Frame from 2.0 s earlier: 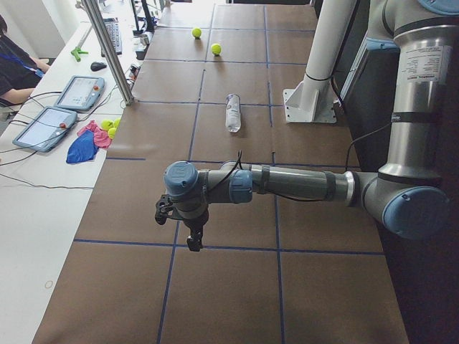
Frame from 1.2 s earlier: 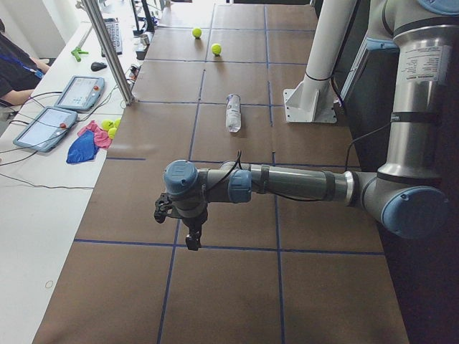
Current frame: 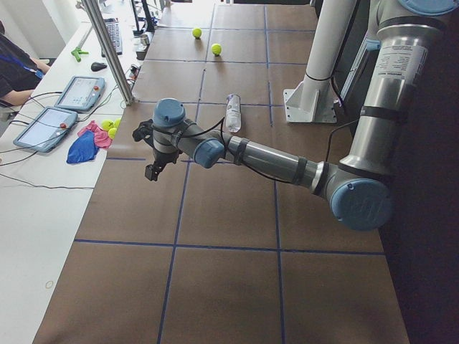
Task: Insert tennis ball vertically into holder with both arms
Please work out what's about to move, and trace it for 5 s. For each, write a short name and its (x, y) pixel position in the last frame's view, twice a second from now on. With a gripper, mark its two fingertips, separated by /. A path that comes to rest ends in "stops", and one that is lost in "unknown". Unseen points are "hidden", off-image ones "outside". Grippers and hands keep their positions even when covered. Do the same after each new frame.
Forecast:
robot's left gripper: (156, 180)/(173, 164) (165, 130)/(184, 121) (189, 103)/(206, 98) (211, 92)/(226, 90) (221, 88)/(238, 89) (226, 94)/(242, 96) (227, 99)/(242, 100) (225, 104)/(241, 106) stops

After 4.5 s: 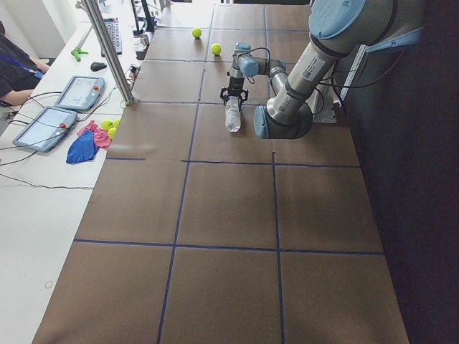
clear tennis ball can: (233, 113) (232, 110) (231, 108) (228, 96) (224, 79) (221, 62) (219, 67) (218, 73) (217, 80) (217, 87) (218, 90)
robot's left gripper: (225, 107)/(239, 108) (225, 105)/(238, 106) (222, 95)/(235, 97) (218, 87)/(231, 89) (211, 66)/(224, 67) (209, 44)/(223, 43) (211, 42)/(226, 40) (210, 56)/(224, 54) (208, 71)/(222, 68) (209, 76)/(223, 73) (209, 77)/(224, 74)

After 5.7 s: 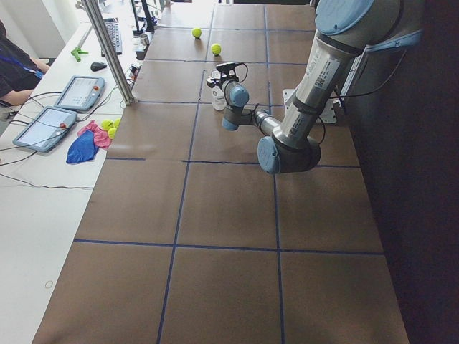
robot's right gripper: (213, 7)/(211, 1) (213, 7)/(211, 1) (213, 8)/(211, 2) (209, 18)/(206, 12) (205, 36)/(201, 30) (207, 48)/(203, 41) (209, 54)/(205, 48) (211, 57)/(206, 50) (210, 57)/(207, 53) (206, 55)/(204, 51) (204, 52)/(204, 48)

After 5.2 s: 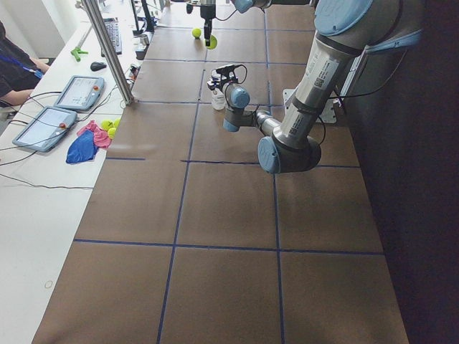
yellow tennis ball: (211, 42) (214, 52) (216, 72) (217, 98) stops
robot's right gripper: (205, 51)/(205, 46) (208, 58)/(210, 53) (211, 70)/(213, 64) (213, 72)/(216, 63) (213, 70)/(216, 61) (204, 55)/(203, 45) (192, 35)/(188, 27) (185, 29)/(180, 21) (189, 33)/(184, 26) (193, 37)/(187, 29) (194, 41)/(189, 33)

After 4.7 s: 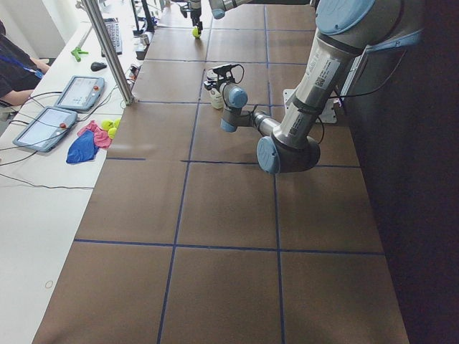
yellow tennis ball: (196, 32) (195, 32) (194, 32) (194, 31) (204, 36) (213, 41) (220, 48) (218, 58) (216, 68) (216, 77) (216, 85)
robot's right gripper: (193, 38)/(188, 31) (195, 42)/(189, 34) (191, 40)/(188, 35) (186, 39)/(184, 34) (196, 39)/(195, 34) (213, 46)/(213, 42) (218, 58)/(218, 53) (213, 68)/(214, 61) stops

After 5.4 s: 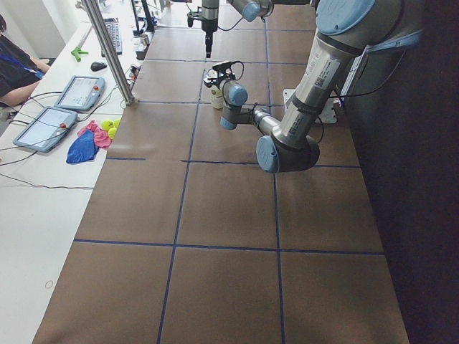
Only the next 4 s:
robot's left gripper: (207, 78)/(222, 74) (204, 69)/(220, 64) (189, 72)/(206, 67) (163, 91)/(179, 85) (141, 122)/(157, 111) (140, 156)/(154, 141) (153, 202)/(166, 184) (182, 243)/(189, 218) (194, 254)/(200, 229)
robot's right gripper: (206, 62)/(206, 53) (197, 47)/(194, 38) (191, 30)/(188, 22) (195, 11)/(191, 4) (209, 3)/outside (217, 4)/outside stops

